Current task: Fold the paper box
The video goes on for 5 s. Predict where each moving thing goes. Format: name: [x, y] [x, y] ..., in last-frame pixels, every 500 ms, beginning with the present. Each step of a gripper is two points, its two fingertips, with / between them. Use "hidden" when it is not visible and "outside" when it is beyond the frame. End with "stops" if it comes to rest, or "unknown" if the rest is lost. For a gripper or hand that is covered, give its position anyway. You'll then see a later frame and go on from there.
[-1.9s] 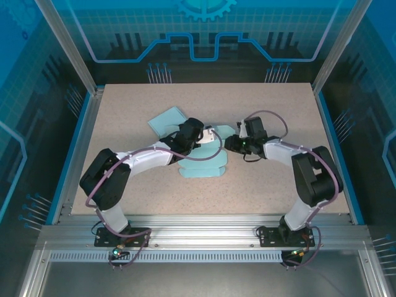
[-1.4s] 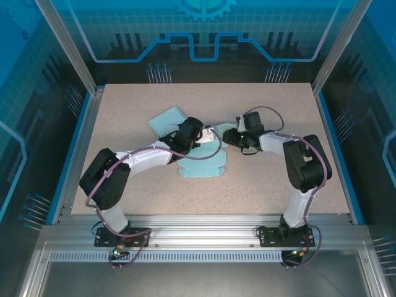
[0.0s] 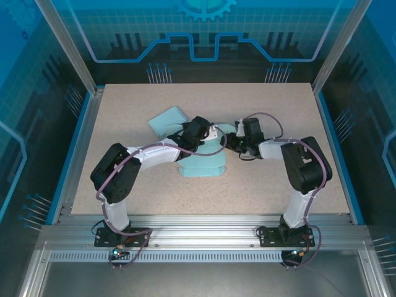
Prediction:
robot's right gripper: [221, 141]/[225, 143] [224, 142]/[230, 144] [224, 137]/[228, 138] [225, 138]/[230, 139] [223, 136]/[228, 137] [217, 141]/[219, 142] [223, 135]/[230, 136] [251, 126]/[257, 128] [240, 128]/[245, 130] [232, 132]/[237, 133] [225, 142]/[231, 142]

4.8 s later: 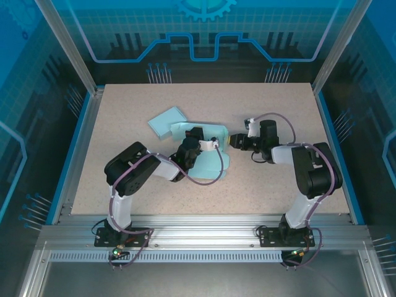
light blue foldable paper box: [203, 149] [203, 149] [203, 149] [202, 149] [203, 152] [211, 159] [213, 166] [213, 171] [213, 173] [212, 171] [210, 168]
robot's left gripper: [200, 128]/[200, 128] [200, 128]/[200, 128] [200, 128]/[200, 128] [200, 130]/[200, 131] [201, 128]/[203, 136] [183, 118]/[203, 131] [157, 142]/[181, 142] [159, 153]/[180, 149] [164, 158]/[184, 154] [170, 155]/[190, 152] [173, 154]/[193, 151]
robot's right gripper: [229, 139]/[234, 139] [223, 144]/[230, 144] [219, 145]/[227, 144] [217, 143]/[224, 141] [220, 142]/[223, 141] [224, 143]/[225, 142] [228, 150]/[229, 149] [227, 156]/[228, 156] [229, 157]/[230, 157] [228, 156]/[229, 156] [227, 154]/[228, 154]

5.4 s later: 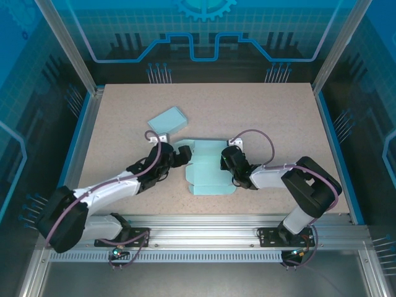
robot's left gripper: [167, 154]/[186, 149] [175, 167]/[192, 162] [183, 164]/[200, 160] [182, 163]/[199, 157] [184, 161]/[200, 156] [193, 154]/[205, 153] [194, 154]/[207, 153] [179, 151]/[193, 151] [145, 141]/[157, 137] [159, 138]/[172, 137] [168, 139]/[181, 139]

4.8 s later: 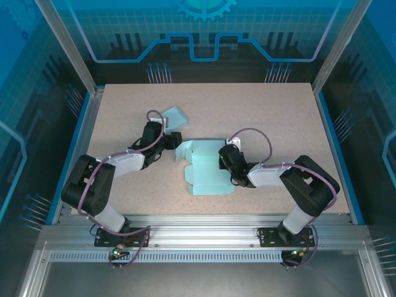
robot's left gripper: [166, 136]/[178, 135] [171, 149]/[184, 148] [176, 152]/[189, 152] [180, 155]/[192, 158] [183, 152]/[194, 155] [187, 146]/[191, 147] [187, 150]/[188, 150] [186, 155]/[187, 156] [187, 154]/[189, 155] [188, 154]/[189, 154] [184, 158]/[185, 159]
robot's right gripper: [226, 153]/[228, 153] [225, 152]/[227, 152] [225, 152]/[227, 152] [225, 152]/[226, 151] [223, 152]/[225, 151] [222, 152]/[223, 152] [222, 151]/[223, 150] [221, 151]/[224, 151] [223, 147]/[225, 147] [225, 149]/[226, 149] [217, 156]/[233, 153]

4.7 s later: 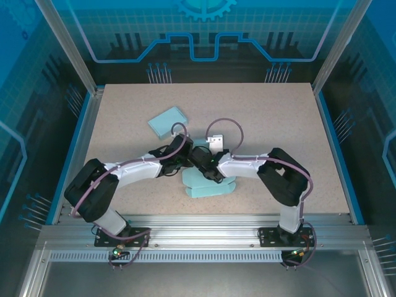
light blue foldable paper box: [207, 168] [202, 169] [197, 170] [193, 178] [191, 169] [195, 166] [205, 158] [205, 157] [205, 157] [205, 157] [203, 154]
robot's left gripper: [187, 155]/[188, 156] [185, 156]/[186, 156] [183, 155]/[185, 156] [182, 166]/[183, 167] [177, 161]/[178, 162] [179, 158]/[180, 159] [194, 139]/[199, 147] [199, 121]/[210, 135] [169, 122]/[192, 130] [175, 142]/[191, 142] [193, 130]/[196, 131]
robot's right gripper: [224, 151]/[226, 151] [212, 159]/[232, 153] [219, 149]/[241, 145] [234, 151]/[256, 150] [235, 153]/[257, 152] [237, 152]/[258, 151] [238, 152]/[259, 151] [238, 153]/[260, 153] [232, 161]/[250, 160] [225, 159]/[243, 158] [227, 156]/[247, 155]

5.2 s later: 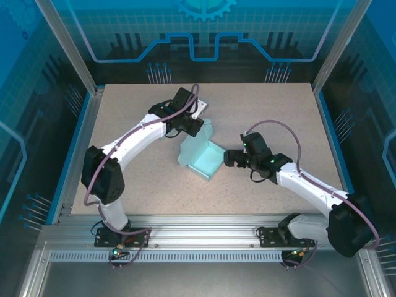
light blue foldable paper box: [202, 152] [201, 148] [203, 148] [204, 146] [204, 146] [204, 146] [204, 146] [206, 144] [208, 140] [208, 135] [208, 135]
robot's left gripper: [197, 126]/[197, 127] [207, 128]/[207, 129] [214, 122]/[215, 138] [176, 106]/[194, 125] [161, 128]/[176, 133] [174, 126]/[186, 131] [178, 126]/[188, 130] [185, 130]/[190, 133] [192, 132]/[193, 132] [192, 127]/[193, 127] [192, 128]/[192, 128]
robot's right gripper: [228, 155]/[250, 155] [231, 154]/[253, 153] [232, 155]/[254, 154] [234, 156]/[256, 155] [234, 151]/[255, 151] [224, 141]/[239, 138] [222, 138]/[232, 136] [224, 140]/[229, 139] [227, 137]/[228, 137] [223, 128]/[226, 127] [223, 128]/[225, 127]

